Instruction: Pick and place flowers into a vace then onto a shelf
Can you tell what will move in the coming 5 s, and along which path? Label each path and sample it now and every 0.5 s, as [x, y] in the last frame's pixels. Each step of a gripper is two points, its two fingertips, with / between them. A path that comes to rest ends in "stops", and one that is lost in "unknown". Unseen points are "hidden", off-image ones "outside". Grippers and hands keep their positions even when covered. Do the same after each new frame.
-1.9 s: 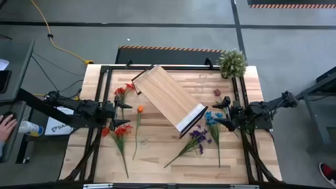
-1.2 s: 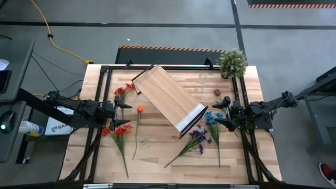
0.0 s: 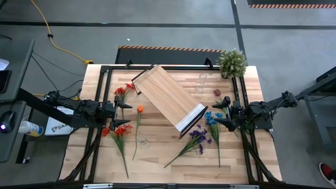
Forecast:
robot's left gripper: [132, 108]/[130, 121] [132, 108]/[130, 121] [130, 106]/[128, 118] [114, 91]/[109, 104] [103, 83]/[96, 96] [103, 84]/[96, 96] [110, 81]/[106, 91] [106, 78]/[111, 88] [103, 83]/[112, 90] [106, 86]/[114, 93] [107, 93]/[117, 100]
robot's right gripper: [214, 119]/[212, 107] [214, 119]/[212, 107] [217, 116]/[214, 103] [248, 95]/[242, 81] [273, 80]/[263, 67] [271, 76]/[262, 64] stops

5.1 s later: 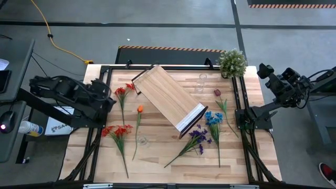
robot's left gripper: [107, 95]/[117, 102] [106, 101]/[117, 107] [109, 106]/[121, 108] [112, 108]/[124, 107] [113, 107]/[125, 105] [118, 105]/[130, 103] [116, 102]/[128, 99] [115, 102]/[127, 99] [115, 108]/[127, 105] [117, 108]/[128, 104] [117, 106]/[129, 103]

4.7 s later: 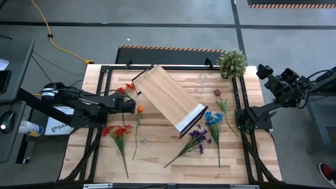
red flower bunch: [123, 99] [123, 99] [123, 99] [123, 99] [123, 99] [122, 98] [120, 93] [117, 86] [118, 79] [123, 77] [132, 80]
robot's left gripper: [117, 107]/[129, 104] [117, 105]/[128, 103] [117, 106]/[127, 103] [120, 105]/[124, 104] [122, 105]/[122, 105] [120, 105]/[120, 104] [119, 99]/[120, 99] [115, 90]/[115, 90] [116, 82]/[116, 82] [121, 82]/[122, 82] [133, 84]/[134, 84]

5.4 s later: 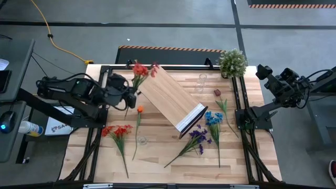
red flower bunch: [140, 83] [148, 100] [150, 110] [151, 115] [152, 119] [150, 120] [148, 120] [146, 120] stops
robot's left gripper: [137, 89]/[138, 89] [143, 106]/[143, 107] [146, 116]/[147, 117] [146, 127]/[146, 128] [147, 125]/[147, 126] [150, 121]/[150, 122] [151, 118]/[152, 119] [147, 120]/[147, 121] [145, 120]/[145, 121] [144, 121]/[145, 122] [145, 123]/[146, 124]
robot's right gripper: [269, 75]/[258, 65] [263, 79]/[254, 68] [257, 84]/[249, 72] [259, 88]/[250, 75] [260, 90]/[250, 77] [259, 85]/[250, 74] [258, 86]/[248, 75] [247, 88]/[242, 77] stops

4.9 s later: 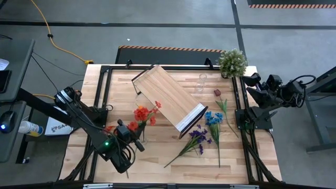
red flower bunch: [144, 120] [145, 122] [146, 123] [147, 124] [147, 125] [145, 128] [141, 136] stops
robot's left gripper: [145, 123]/[146, 124] [146, 126]/[147, 127] [147, 127]/[148, 129] [147, 129]/[148, 130] [147, 130]/[148, 131] [147, 131]/[148, 132] [144, 132]/[149, 137] [139, 137]/[143, 144] [138, 136]/[142, 143] [133, 138]/[138, 145] [123, 150]/[129, 156]

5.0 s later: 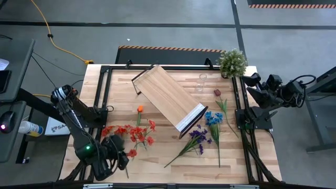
robot's left gripper: [123, 150]/[129, 156] [108, 155]/[115, 156] [111, 151]/[119, 151] [114, 156]/[121, 156] [117, 153]/[125, 152] [120, 155]/[127, 155] [121, 155]/[128, 155] [121, 155]/[128, 155] [118, 156]/[126, 156] [118, 154]/[123, 154] [118, 154]/[119, 154]

